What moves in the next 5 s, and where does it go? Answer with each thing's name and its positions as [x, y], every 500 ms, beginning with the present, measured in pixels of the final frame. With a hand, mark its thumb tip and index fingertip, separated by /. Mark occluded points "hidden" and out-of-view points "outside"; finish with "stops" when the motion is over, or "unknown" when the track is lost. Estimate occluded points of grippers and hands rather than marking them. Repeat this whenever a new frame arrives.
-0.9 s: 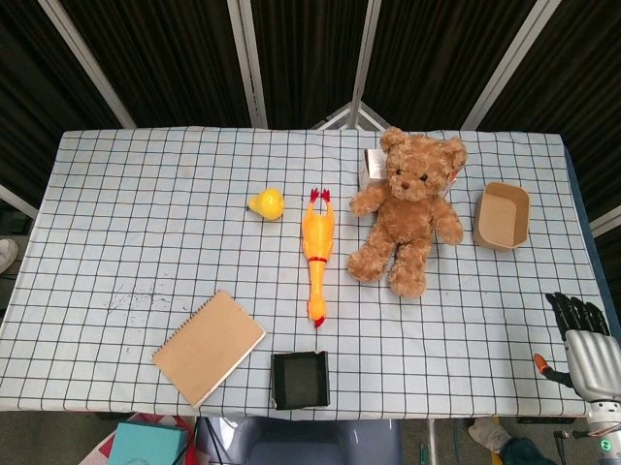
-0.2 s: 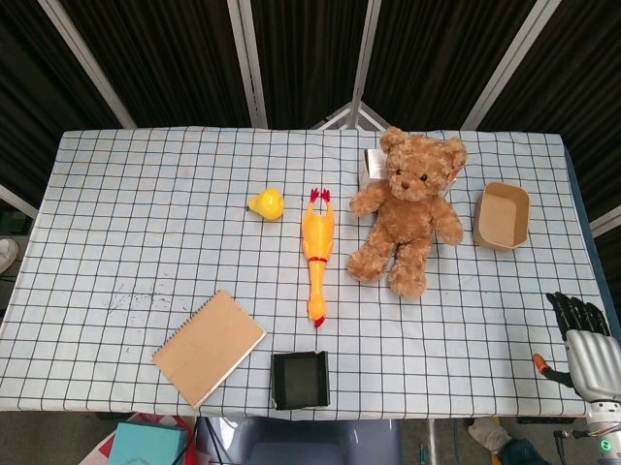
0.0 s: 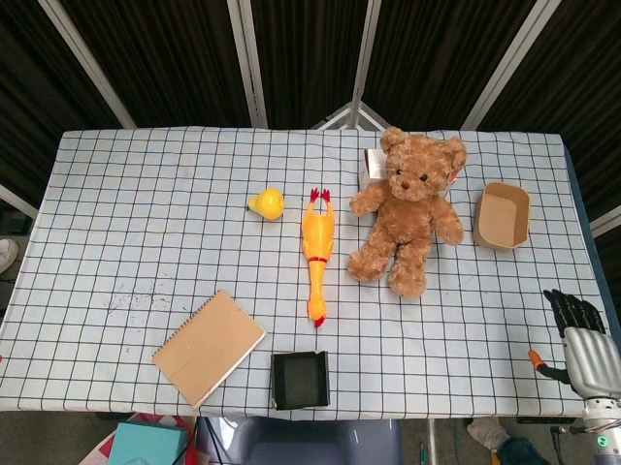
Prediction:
right robot hand: [531, 352]/[544, 292] [492, 306]/[517, 250] [474, 268]/[497, 229] [461, 253]/[480, 224] [453, 239]/[469, 217] [443, 241]/[459, 218] [446, 235]/[461, 218] [446, 232]/[460, 217] [446, 231]/[456, 219] stops

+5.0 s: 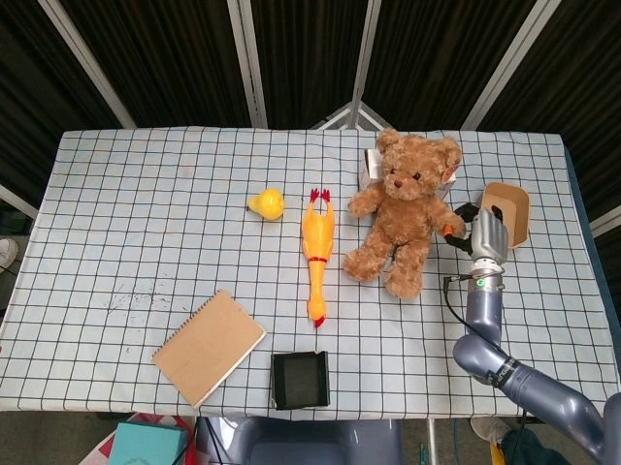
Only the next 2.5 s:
right robot hand: [447, 227]/[454, 214] [452, 226]/[459, 213] [453, 231]/[460, 218] [451, 228]/[458, 215] [444, 228]/[455, 205] [469, 268]/[487, 227]

